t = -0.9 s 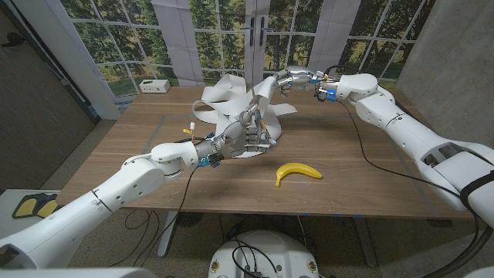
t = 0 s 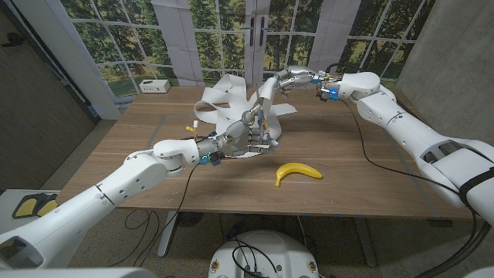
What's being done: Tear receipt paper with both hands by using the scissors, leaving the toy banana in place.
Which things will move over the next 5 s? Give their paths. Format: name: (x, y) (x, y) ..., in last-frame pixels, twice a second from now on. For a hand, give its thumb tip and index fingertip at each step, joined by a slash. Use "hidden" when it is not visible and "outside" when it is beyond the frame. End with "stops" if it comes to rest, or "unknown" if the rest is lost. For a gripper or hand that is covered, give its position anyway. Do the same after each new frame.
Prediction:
left robot hand: (259, 109)/(271, 137) (259, 108)/(270, 136) (259, 107)/(270, 136) (260, 107)/(269, 136) (265, 110)/(268, 137) stops

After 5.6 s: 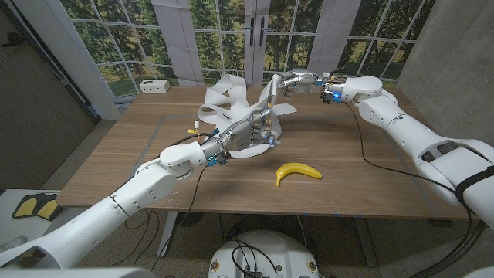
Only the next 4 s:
scissors with gray and orange handles: (269, 118) (268, 115) (267, 112) (266, 110) (266, 108) (264, 104) (258, 102) (250, 100) (245, 99)
left robot hand: (269, 111)/(266, 134) (268, 111)/(263, 131) (266, 110)/(261, 128) (266, 111)/(260, 126) (266, 112)/(261, 126) (264, 111)/(259, 124) (259, 109)/(253, 123) (252, 108)/(246, 121) (248, 107)/(242, 120)

